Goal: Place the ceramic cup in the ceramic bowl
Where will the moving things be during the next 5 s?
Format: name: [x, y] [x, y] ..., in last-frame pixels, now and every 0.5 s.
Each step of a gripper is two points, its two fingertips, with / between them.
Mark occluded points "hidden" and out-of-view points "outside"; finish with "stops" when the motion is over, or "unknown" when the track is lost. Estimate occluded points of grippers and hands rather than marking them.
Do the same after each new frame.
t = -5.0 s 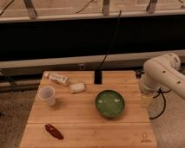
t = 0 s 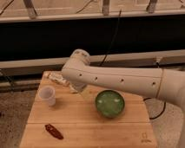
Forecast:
robot's right gripper: [85, 99]/[71, 83] [80, 100]/[65, 85] [75, 102]/[58, 87] [70, 103]/[53, 91] [69, 104]/[50, 94] [69, 104]/[49, 96] [69, 104]/[48, 98] [69, 103]/[48, 99] [69, 102]/[48, 101] [69, 101]/[48, 101] [68, 98]/[47, 97]

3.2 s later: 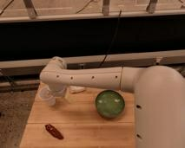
translucent plastic cup: [47, 96] [47, 96] [47, 96] [47, 96] [47, 96] [48, 96] [48, 96] [49, 97] [53, 95] [57, 94] [62, 92]
robot's right gripper: [69, 104]/[48, 98] [70, 103]/[48, 100] [70, 102]/[48, 101] [69, 100]/[47, 99] [68, 98]/[47, 96] [69, 99]/[49, 97] [63, 99]/[52, 99] [58, 100]/[56, 100] [61, 98]/[60, 98] [65, 97]/[64, 96] [70, 95]/[69, 95]

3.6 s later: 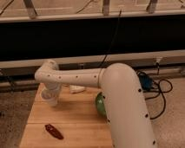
translucent plastic cup: [49, 97] [54, 95] [58, 93] [63, 92] [72, 90] [83, 91] [94, 91] [101, 92] [104, 94] [105, 94] [106, 95]
robot's right gripper: [58, 100]/[57, 100] [61, 98]/[60, 98] [67, 96]/[66, 96] [72, 95]/[71, 95] [81, 95]/[80, 94] [92, 95]/[91, 95] [103, 96]/[102, 96] [110, 98]/[109, 97] [111, 99]/[110, 99] [113, 101]/[109, 99] [119, 104]/[105, 96]

